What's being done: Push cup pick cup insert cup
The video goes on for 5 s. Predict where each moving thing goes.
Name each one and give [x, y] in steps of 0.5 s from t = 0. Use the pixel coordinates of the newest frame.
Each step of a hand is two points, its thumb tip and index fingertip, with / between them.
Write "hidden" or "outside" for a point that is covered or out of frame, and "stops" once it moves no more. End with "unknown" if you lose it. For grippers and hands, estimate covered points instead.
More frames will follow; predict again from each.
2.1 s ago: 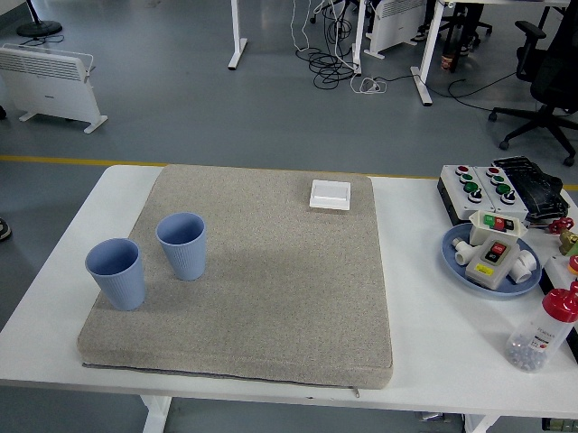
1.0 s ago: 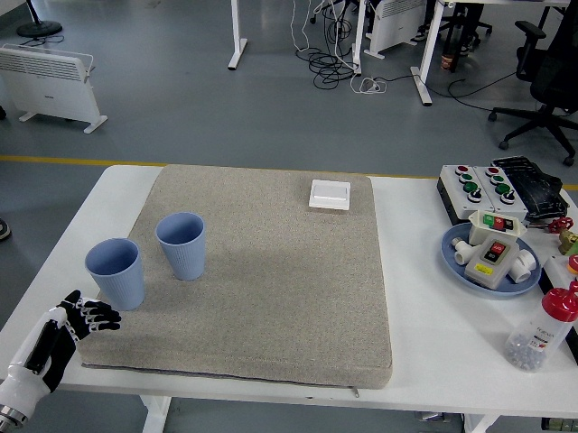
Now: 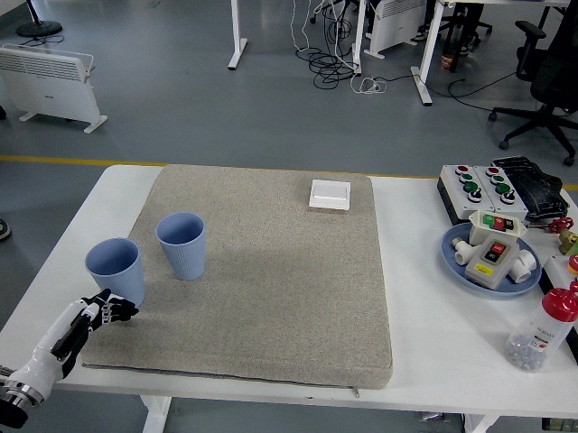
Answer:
blue ribbed cup: [117, 273] [117, 272] [117, 268] [120, 260] [126, 251] [130, 242] [133, 238] [134, 235] [136, 230] [137, 227] [138, 225]
black and white robot hand: [108, 290]/[132, 304] [114, 285]/[136, 300] [117, 282]/[135, 296] [120, 272]/[137, 286] [128, 259]/[144, 273] [134, 247]/[148, 260] [140, 242]/[154, 256] [143, 238]/[157, 253] [145, 234]/[158, 248] [146, 229]/[159, 244] [134, 224]/[148, 239]

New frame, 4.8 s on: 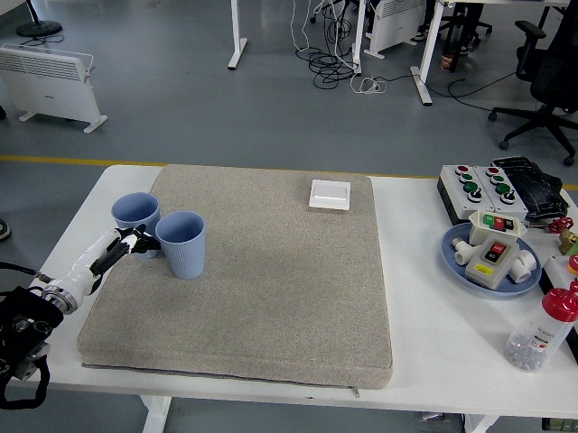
blue ribbed cup: [182, 244] [182, 244] [182, 244] [182, 244] [182, 244] [182, 244] [179, 243] [176, 246] [182, 253] [186, 210] [139, 165]
black and white robot hand: [144, 226]/[158, 242] [119, 220]/[134, 234] [139, 192]/[147, 189] [201, 220]/[206, 167] [215, 261]/[229, 196] [195, 259]/[220, 203] [183, 252]/[207, 208] [180, 258]/[202, 216] [185, 267]/[209, 225] [190, 225]/[212, 179] [146, 179]/[161, 133]

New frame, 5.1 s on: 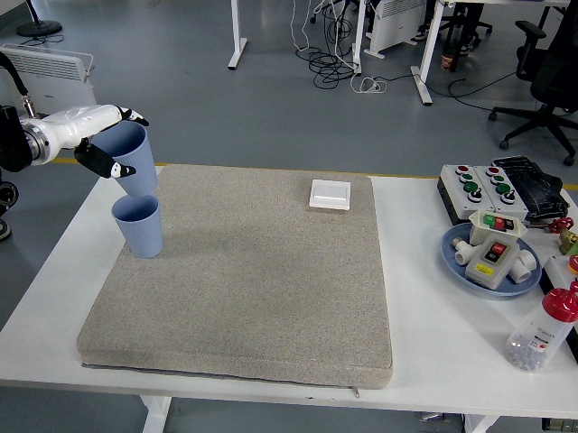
blue ribbed cup: [127, 157] [121, 170] [126, 179] [125, 183] [130, 190] [135, 216] stops
black and white robot hand: [135, 170]/[148, 124] [129, 182]/[143, 138] [135, 190]/[148, 147] [134, 195]/[147, 152] [140, 201]/[153, 160] [154, 205]/[150, 152] [186, 159]/[177, 96] [121, 90]/[135, 99] [24, 153]/[64, 153] [5, 199]/[46, 196] [9, 218]/[48, 215]

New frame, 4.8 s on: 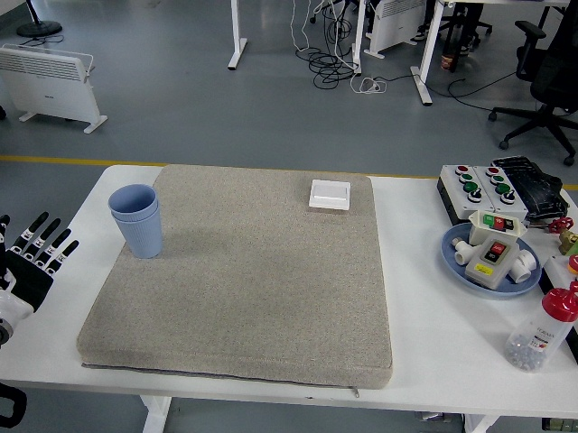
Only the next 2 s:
black and white robot hand: [7, 216]/[47, 214] [11, 220]/[50, 216] [18, 222]/[56, 218] [27, 225]/[63, 222] [28, 229]/[63, 225]

